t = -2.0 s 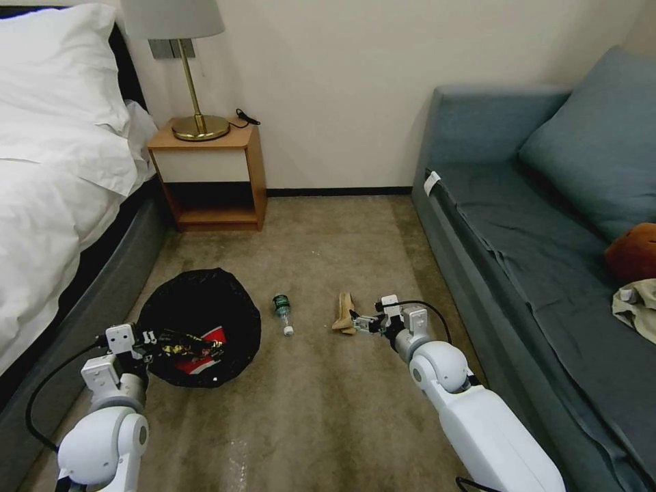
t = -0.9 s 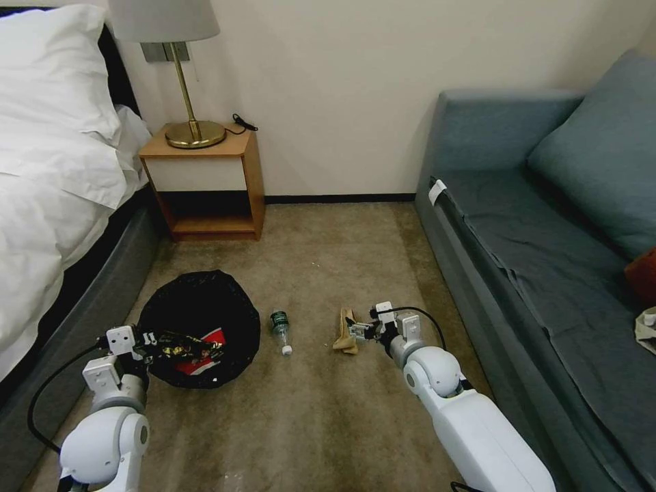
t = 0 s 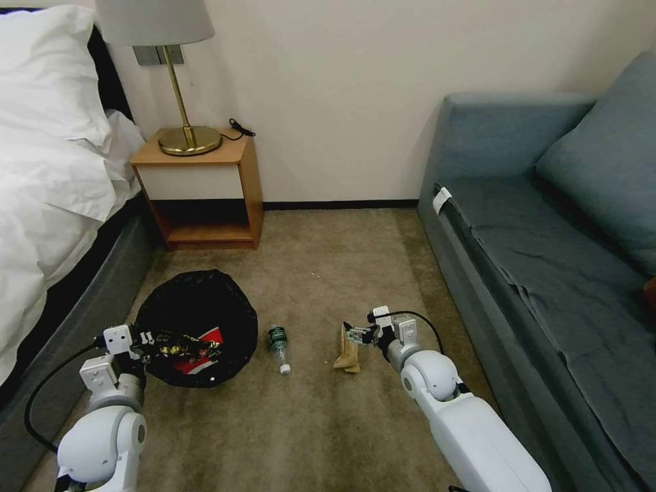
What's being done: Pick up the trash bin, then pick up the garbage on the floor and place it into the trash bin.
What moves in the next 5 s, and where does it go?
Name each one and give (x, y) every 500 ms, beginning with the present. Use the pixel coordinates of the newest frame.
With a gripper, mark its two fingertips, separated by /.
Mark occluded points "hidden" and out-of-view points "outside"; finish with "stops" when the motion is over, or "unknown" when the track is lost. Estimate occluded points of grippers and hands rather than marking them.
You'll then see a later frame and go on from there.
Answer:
trash bin with black liner: (197, 329) (197, 329) (197, 329) (196, 330) (194, 331) (194, 333) (191, 333) (187, 336) stops
crumpled brown paper bag: (347, 348) (348, 359) (349, 371) (350, 385) (351, 397) (351, 407) stops
plastic bottle with green label: (279, 347) (277, 358) (276, 370) (274, 384) (273, 396) (272, 406) stops
robot's left gripper: (143, 324)/(145, 324) (143, 325)/(145, 325) (144, 326)/(146, 325) (144, 325)/(146, 325) (142, 326)/(144, 326) (143, 329)/(145, 328) (137, 329)/(139, 328) (133, 332)/(135, 331) stops
robot's right gripper: (379, 315)/(346, 324) (377, 318)/(345, 327) (376, 322)/(344, 331) (374, 324)/(342, 334) (372, 325)/(340, 336) (372, 332)/(341, 344) (373, 347)/(343, 361) (360, 364)/(330, 379) (358, 383)/(329, 399) (354, 373)/(325, 389) (371, 371)/(342, 389)

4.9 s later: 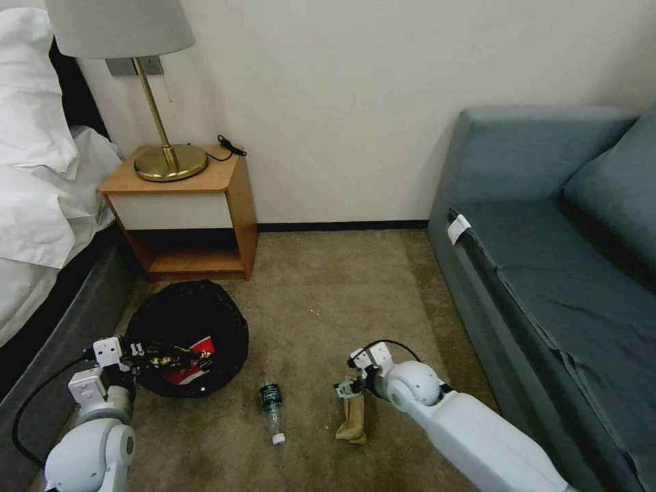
trash bin with black liner: (187, 338) (188, 338) (190, 338) (189, 338) (189, 337) (189, 335) (189, 332) (189, 330) stops
crumpled brown paper bag: (352, 411) (352, 411) (352, 411) (352, 411) (351, 414) (354, 395) (360, 361) (366, 326) (286, 295) (216, 277) (188, 310)
robot's left gripper: (133, 335)/(135, 335) (135, 335)/(137, 334) (136, 335)/(138, 335) (135, 334)/(137, 334) (136, 334)/(138, 333) (137, 334)/(138, 333) (138, 334)/(140, 333) (136, 327)/(138, 326) (138, 326)/(140, 325) (132, 324)/(134, 323) (137, 321)/(138, 321)
robot's right gripper: (363, 368)/(334, 385) (372, 386)/(343, 403) (370, 396)/(342, 414) (369, 400)/(340, 417) (362, 405)/(342, 417) (354, 412)/(349, 414) (352, 407)/(352, 407) (361, 323)/(361, 323) (298, 252)/(298, 252) (204, 272)/(204, 272) (185, 303)/(185, 303)

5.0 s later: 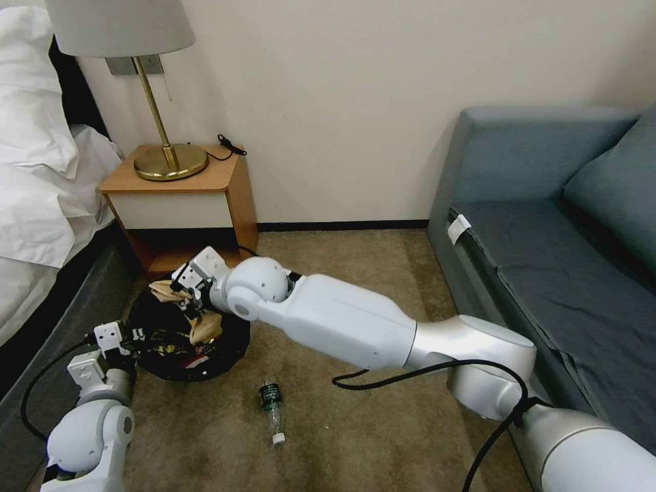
trash bin with black liner: (189, 325) (191, 327) (193, 329) (196, 330) (203, 329) (217, 321) (223, 322) (227, 323) (227, 322) (215, 318) (189, 313)
crumpled brown paper bag: (188, 310) (193, 310) (199, 310) (207, 302) (219, 286) (223, 276) (224, 278) (229, 296) (229, 326) (217, 335) (191, 330)
robot's left gripper: (137, 321)/(138, 321) (142, 326)/(143, 325) (143, 327)/(145, 326) (142, 327)/(144, 326) (149, 328)/(151, 327) (172, 318)/(173, 318) (173, 320)/(175, 320) (180, 321)/(182, 320) (184, 320)/(186, 319) (163, 316)/(164, 315) (125, 310)/(126, 310)
robot's right gripper: (185, 303)/(185, 303) (198, 303)/(183, 317) (204, 296)/(172, 329) (218, 290)/(190, 324) (224, 272)/(201, 308) (228, 262)/(216, 303) (233, 264)/(230, 307) (226, 263)/(228, 307) (214, 271)/(213, 314) (240, 233)/(225, 273) (293, 255)/(268, 280)

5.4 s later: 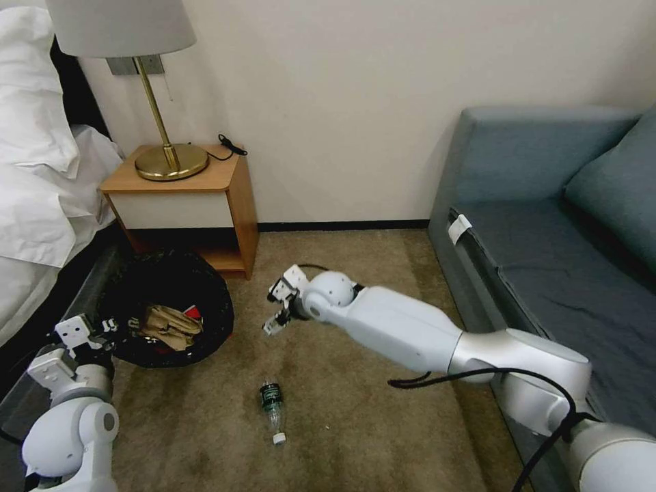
trash bin with black liner: (168, 310) (164, 310) (161, 310) (157, 311) (168, 308) (169, 306) (169, 307) (167, 307) (171, 305) (175, 303) (179, 302)
crumpled brown paper bag: (170, 327) (167, 327) (164, 328) (161, 328) (173, 326) (175, 325) (174, 324) (172, 325) (177, 321) (181, 319) (184, 318)
plastic bottle with green label: (272, 410) (272, 410) (272, 410) (272, 410) (272, 410) (270, 409) (275, 393) (290, 355) (286, 272) (233, 246) (179, 242)
robot's left gripper: (107, 312)/(109, 311) (101, 315)/(103, 314) (92, 314)/(94, 313) (92, 316)/(94, 315) (106, 312)/(108, 311) (107, 311)/(109, 310) (108, 311)/(110, 311) (105, 312)/(107, 311) (111, 308)/(113, 307) (114, 305)/(116, 304) (119, 302)/(121, 302)
robot's right gripper: (292, 301)/(266, 324) (275, 350)/(249, 378) (270, 381)/(243, 412) (281, 393)/(256, 424) (291, 396)/(266, 425) (287, 407)/(266, 432) (281, 410)/(273, 420) (299, 368)/(294, 373) (295, 279)/(289, 283) (262, 237)/(256, 241) (195, 265)/(187, 271)

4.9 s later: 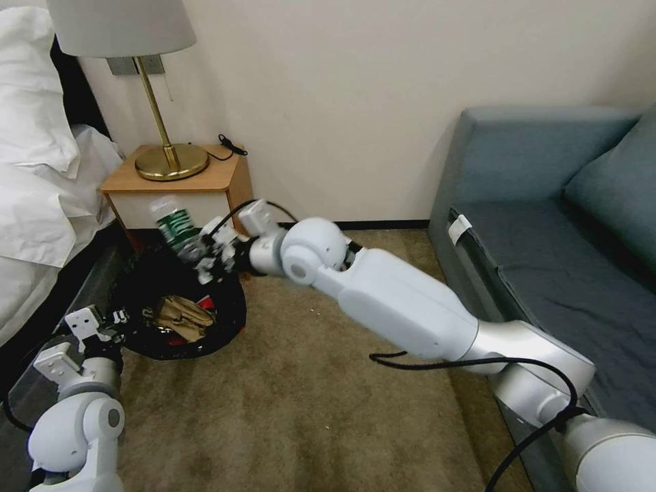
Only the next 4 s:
trash bin with black liner: (178, 301) (183, 302) (187, 303) (199, 320) (211, 335) (211, 344) stops
crumpled brown paper bag: (183, 318) (188, 320) (193, 317) (206, 337) (218, 350) (216, 354) stops
plastic bottle with green label: (181, 237) (169, 264) (178, 325) (192, 346) (201, 358) stops
robot's left gripper: (119, 302)/(121, 301) (123, 303)/(125, 302) (126, 305)/(128, 304) (145, 332)/(147, 331) (160, 346)/(162, 345) (161, 358)/(172, 348) (130, 364)/(166, 340) (111, 329)/(159, 310) (135, 290)/(185, 286)
robot's right gripper: (202, 257)/(195, 264) (189, 286)/(177, 297) (205, 272)/(175, 301) (256, 233)/(221, 258) (318, 265)/(286, 288) (341, 276)/(310, 299) (353, 276)/(322, 297) (368, 283)/(336, 298) (368, 280)/(336, 288)

